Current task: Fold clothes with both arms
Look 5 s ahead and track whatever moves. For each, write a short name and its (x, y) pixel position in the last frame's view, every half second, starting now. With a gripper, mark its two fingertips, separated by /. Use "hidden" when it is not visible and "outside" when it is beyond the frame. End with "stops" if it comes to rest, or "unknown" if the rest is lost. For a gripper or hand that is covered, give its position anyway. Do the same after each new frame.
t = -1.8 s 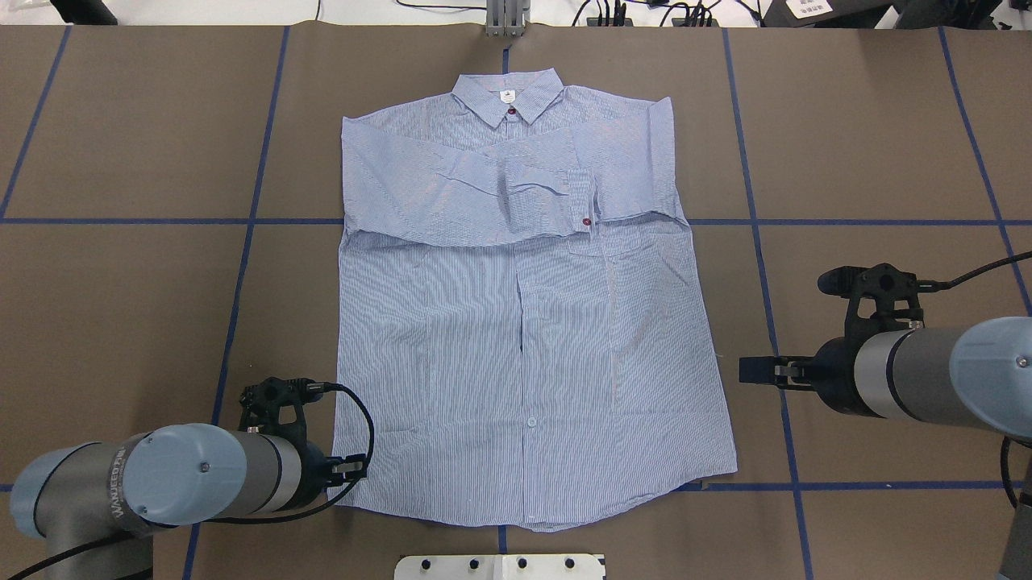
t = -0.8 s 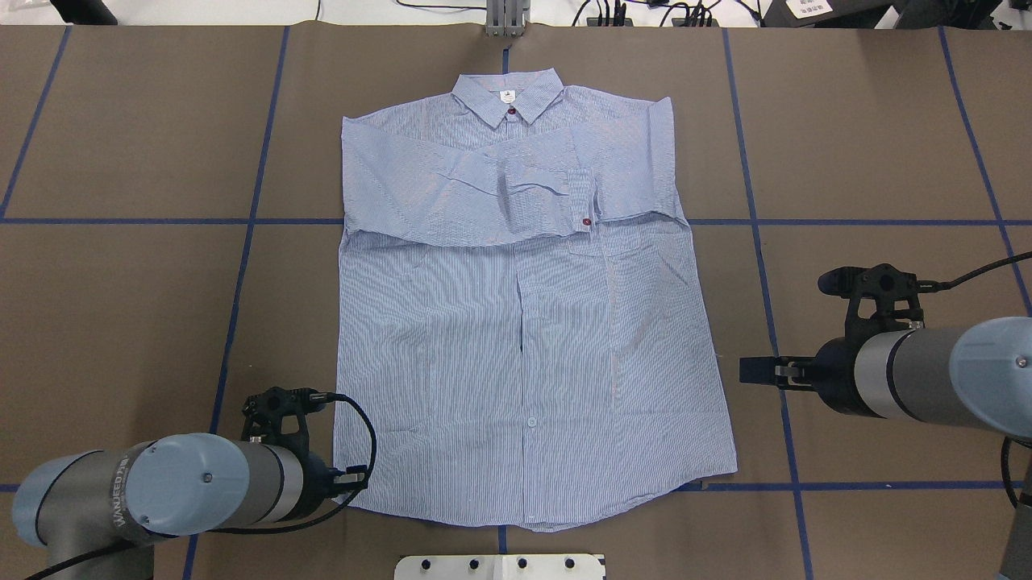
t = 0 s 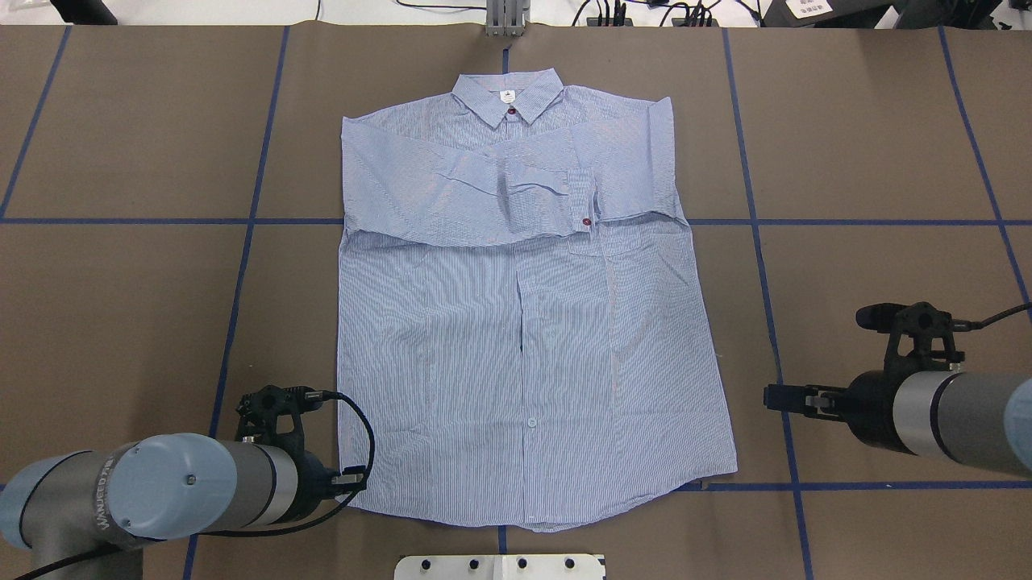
robot's right gripper: (766, 396)/(827, 402) (743, 428)/(800, 437) (725, 439)/(758, 443) (726, 450)/(754, 453) (722, 458)/(748, 461) (721, 460)/(741, 461) (718, 461)/(718, 461) (720, 456)/(720, 456) (712, 455)/(738, 457) stops

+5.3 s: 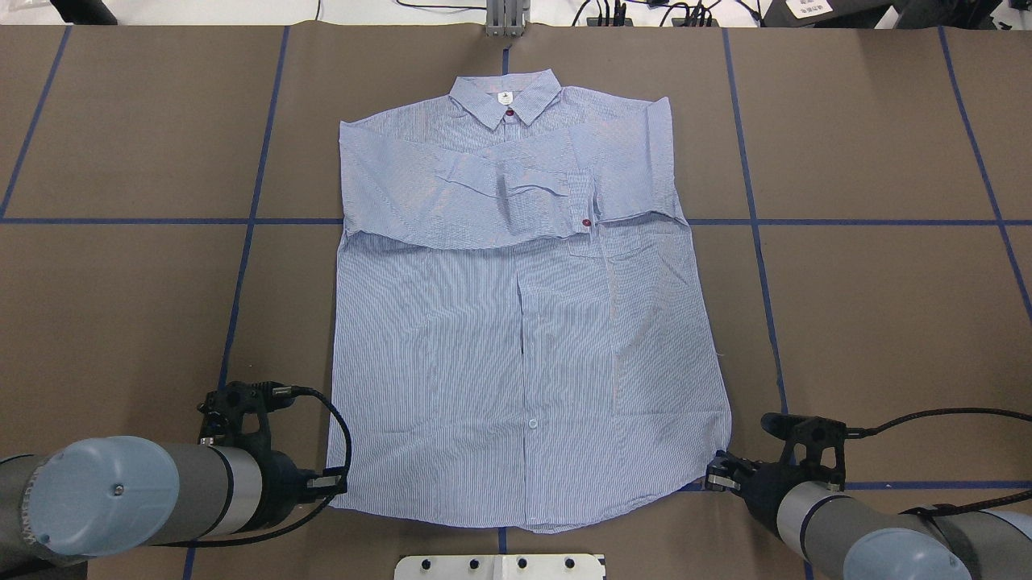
light blue striped shirt: (524, 306) (516, 331) (510, 369) (511, 390) (502, 317) (498, 279) (494, 268) stops
robot's left gripper: (334, 485)/(335, 485) (335, 487)/(336, 487) (302, 539)/(303, 539) (284, 526)/(285, 526) (311, 359)/(312, 359) (283, 225)/(284, 225) (288, 169)/(289, 169) (316, 163)/(316, 163) (321, 166)/(331, 165) (302, 178)/(354, 176) (262, 249)/(319, 248)
robot's right gripper: (718, 456)/(719, 456) (712, 455)/(713, 455) (733, 482)/(734, 482) (770, 475)/(771, 475) (713, 353)/(714, 353) (699, 233)/(700, 233) (685, 172)/(686, 173) (653, 162)/(654, 162) (645, 161)/(647, 162) (621, 138)/(670, 148) (626, 147)/(688, 157)

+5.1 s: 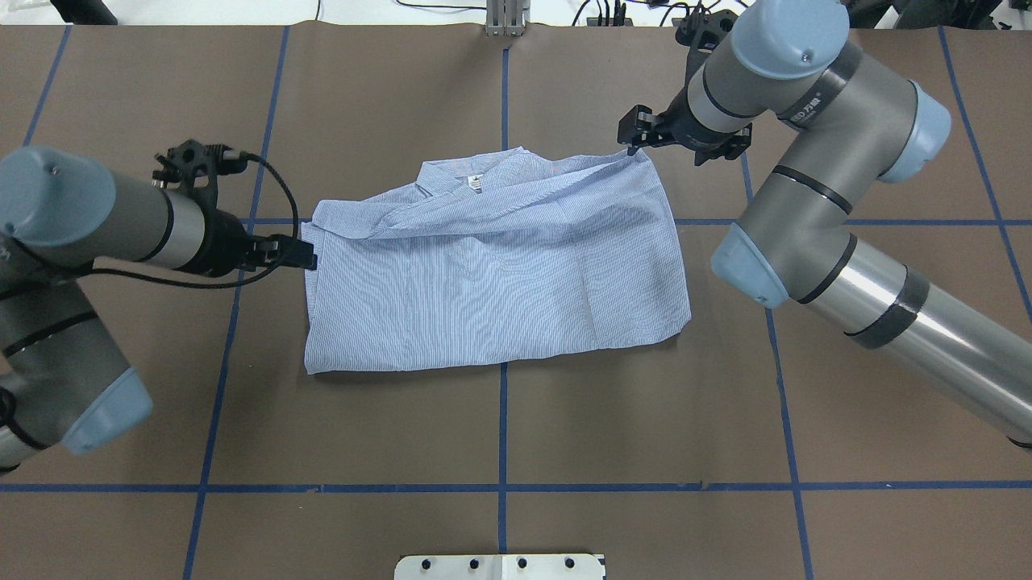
light blue striped shirt: (495, 267) (495, 267) (495, 267) (495, 267) (495, 269) (478, 265) (465, 249) (451, 225) (443, 216) stops
robot's left gripper: (260, 262)/(316, 262) (279, 345)/(331, 342) (308, 350)/(350, 346) (310, 353)/(349, 350) (327, 361)/(336, 360) (297, 347)/(298, 347) (281, 232)/(282, 232) (306, 123)/(306, 123) (279, 82)/(308, 88) (230, 93)/(283, 104) (230, 104)/(283, 112)
robot's right gripper: (632, 149)/(693, 158) (678, 155)/(740, 158) (682, 155)/(744, 157) (682, 155)/(744, 157) (682, 156)/(744, 158) (681, 155)/(742, 158) (678, 154)/(740, 157) (677, 155)/(738, 158) (662, 165)/(724, 168) (588, 174)/(648, 185) (519, 193)/(579, 198)

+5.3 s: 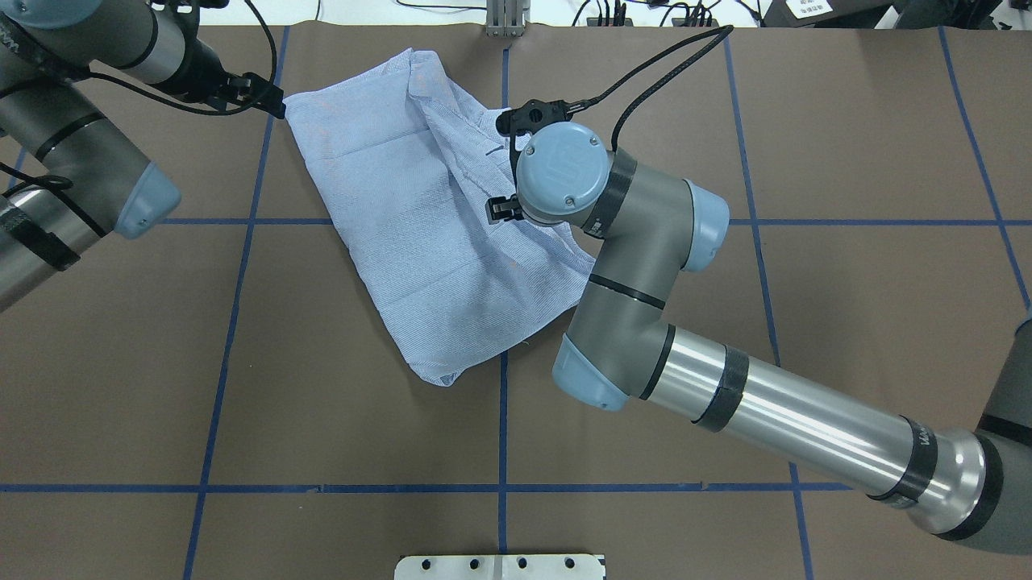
robot's right gripper: (511, 213)/(569, 200) (511, 226)/(560, 194) (523, 233)/(563, 198) (560, 196)/(598, 163) (609, 141)/(648, 110) (556, 160)/(613, 148) (522, 235)/(576, 257) (528, 270)/(571, 296) (535, 270)/(575, 296) (537, 274)/(576, 298) (542, 280)/(562, 293)

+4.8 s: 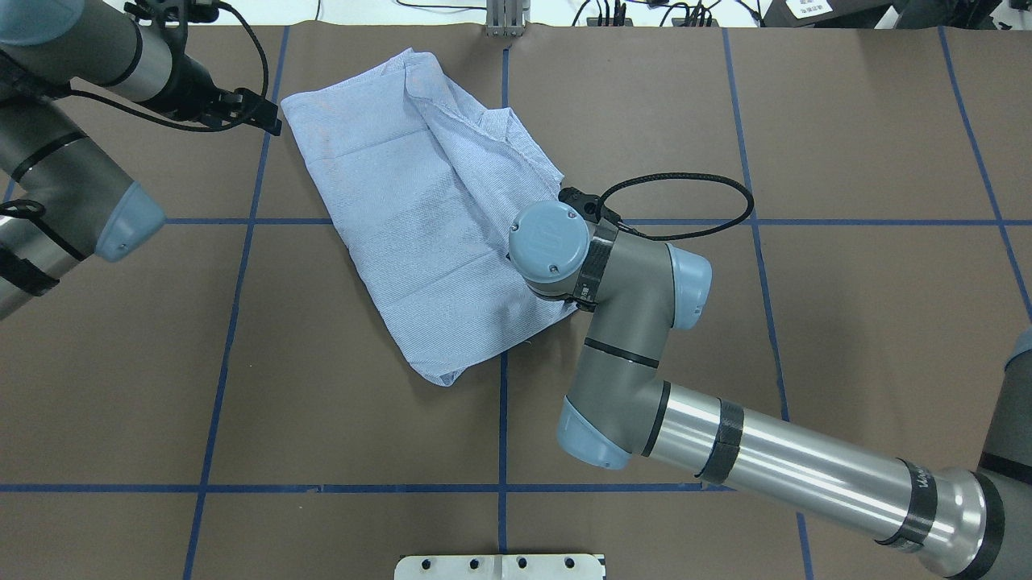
light blue striped shirt: (442, 216) (442, 216) (442, 216) (442, 216) (442, 216) (442, 216) (442, 216) (442, 216) (442, 216) (442, 224) (444, 240)
robot's right gripper: (539, 276)/(571, 297) (544, 286)/(544, 286) (554, 276)/(562, 281) (558, 274)/(594, 294) (550, 288)/(587, 308) (547, 297)/(580, 315) (553, 299)/(572, 309) (555, 301)/(558, 303) (557, 296)/(557, 296) (561, 314)/(562, 315) (529, 366)/(530, 366)

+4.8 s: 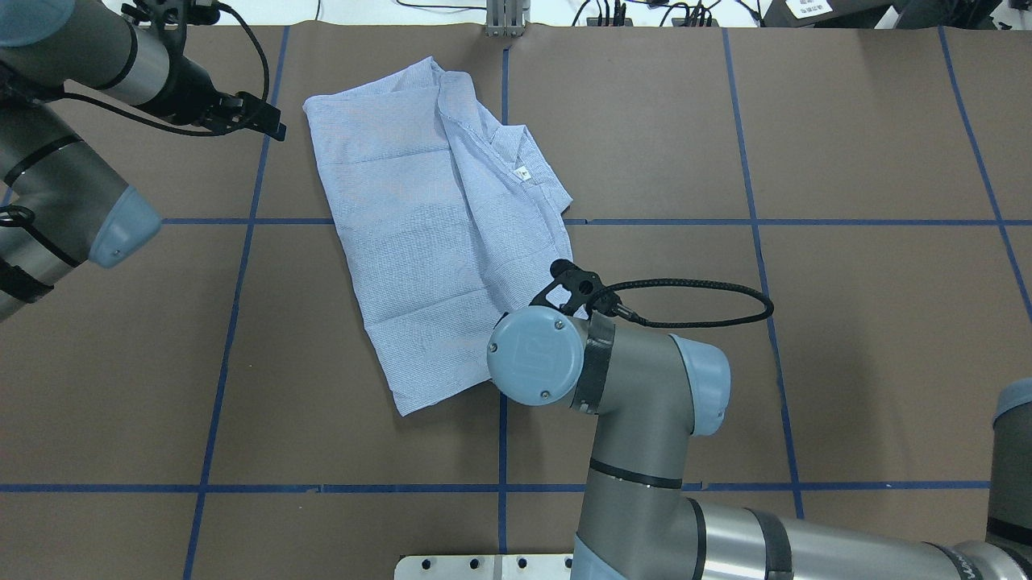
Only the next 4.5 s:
robot's left gripper: (230, 129)/(283, 135) (232, 135)/(286, 141) (262, 156)/(315, 161) (298, 242)/(353, 234) (328, 337)/(383, 313) (345, 389)/(398, 361) (355, 418)/(408, 392) (366, 430)/(414, 408) (382, 427)/(417, 411) (385, 423)/(413, 410)
robot's right gripper: (543, 348)/(544, 348) (524, 374)/(525, 375) (523, 325)/(565, 344) (555, 269)/(621, 283) (592, 270)/(656, 277) (598, 271)/(661, 278) stops

